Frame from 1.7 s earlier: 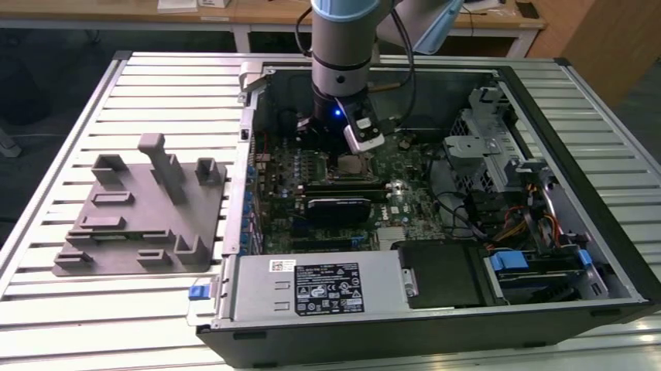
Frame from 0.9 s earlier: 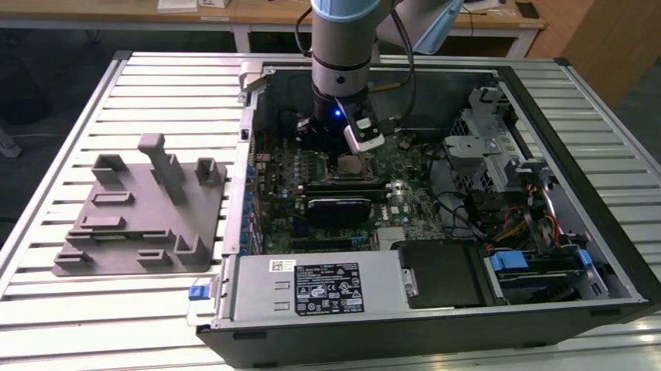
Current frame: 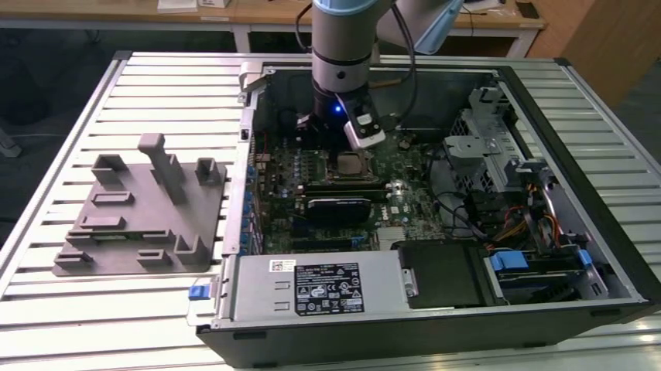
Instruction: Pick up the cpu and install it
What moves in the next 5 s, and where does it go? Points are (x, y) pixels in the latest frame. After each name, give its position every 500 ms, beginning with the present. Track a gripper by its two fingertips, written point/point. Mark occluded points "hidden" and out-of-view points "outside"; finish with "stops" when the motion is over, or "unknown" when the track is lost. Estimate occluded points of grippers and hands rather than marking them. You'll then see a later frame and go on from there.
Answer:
gripper: (333, 165)/(332, 165) (333, 161)/(333, 161) (334, 157)/(334, 157) (334, 155)/(334, 155) (334, 155)/(334, 155) (340, 155)/(340, 155) (347, 155)/(347, 155) (348, 157)/(348, 156) (348, 156)/(348, 156) (349, 152)/(349, 152) (349, 150)/(349, 149)

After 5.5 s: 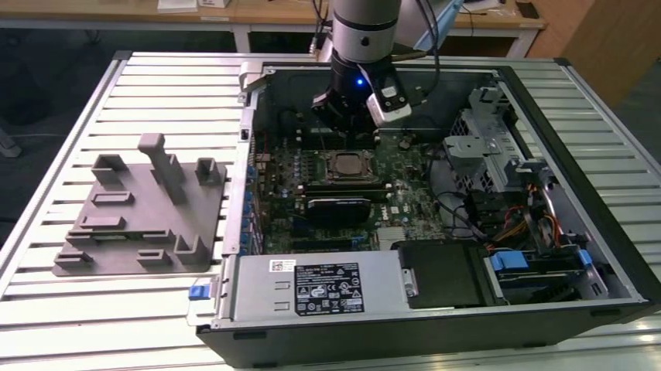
gripper: (349, 149)/(349, 149) (349, 149)/(349, 149) (346, 150)/(346, 149) (341, 150)/(341, 150) (335, 150)/(334, 150) (327, 150)/(327, 150) (319, 150)/(319, 150) (313, 147)/(313, 147) (310, 140)/(309, 140) (308, 133)/(307, 133) (308, 132)/(307, 132)

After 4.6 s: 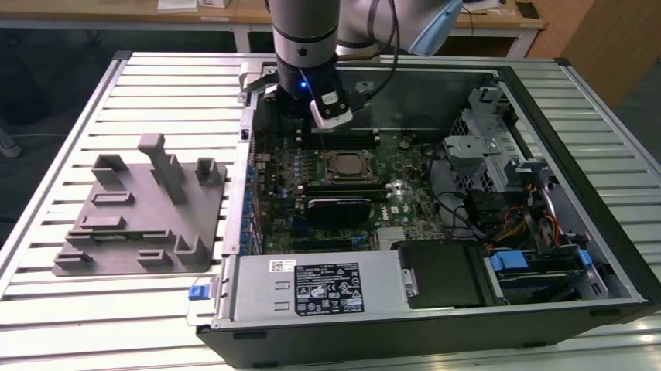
thin metal CPU socket lever: (322, 141) (327, 142) (332, 142) (336, 143) (341, 143) stops
gripper: (308, 132)/(307, 132) (308, 132)/(308, 132) (313, 132)/(312, 132) (320, 132)/(320, 132) (328, 132)/(328, 132) (336, 132)/(335, 132) (343, 132)/(343, 132) (350, 132)/(350, 132) (350, 132)/(350, 132) (351, 134)/(351, 134) (353, 137)/(353, 137)

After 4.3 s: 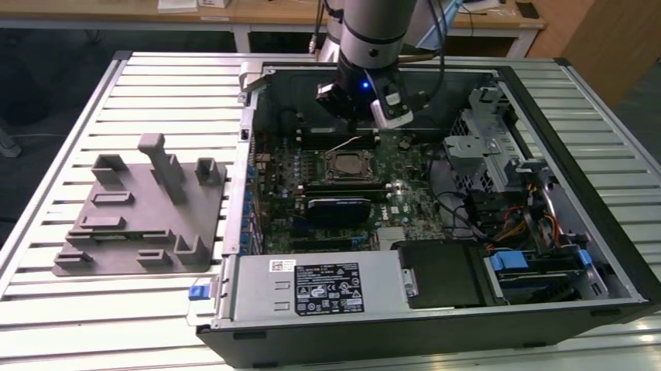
gripper: (351, 133)/(350, 133) (352, 136)/(352, 135) (355, 139)/(354, 139) (356, 142)/(355, 142) (356, 145)/(355, 145) stops

